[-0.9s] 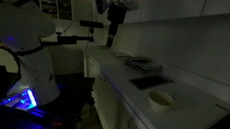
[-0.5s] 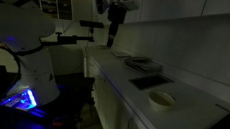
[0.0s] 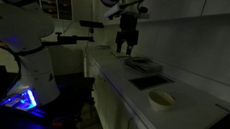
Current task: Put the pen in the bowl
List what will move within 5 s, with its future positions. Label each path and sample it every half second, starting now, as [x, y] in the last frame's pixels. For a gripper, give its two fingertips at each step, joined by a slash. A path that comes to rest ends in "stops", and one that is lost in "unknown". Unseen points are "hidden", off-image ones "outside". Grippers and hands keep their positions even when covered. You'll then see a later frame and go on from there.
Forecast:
gripper: [128, 55]/[119, 52] [145, 64]/[131, 61] [146, 65]/[132, 62] [146, 66]/[132, 63] [145, 67]/[132, 65] [154, 74]/[144, 75] [161, 83]/[157, 87] [161, 87]/[157, 90] [162, 90]/[158, 93] [161, 92]/[160, 92] [164, 90]/[163, 91]

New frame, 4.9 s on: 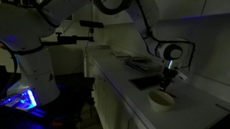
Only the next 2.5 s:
red pen: [168, 94] [171, 93] [172, 92] [167, 93] [167, 98] [165, 103]
gripper: [163, 91]/[162, 92] [168, 86]/[167, 87] [165, 88]/[164, 89] [159, 90]/[157, 90] [161, 94]/[159, 94] [164, 93]/[156, 93]

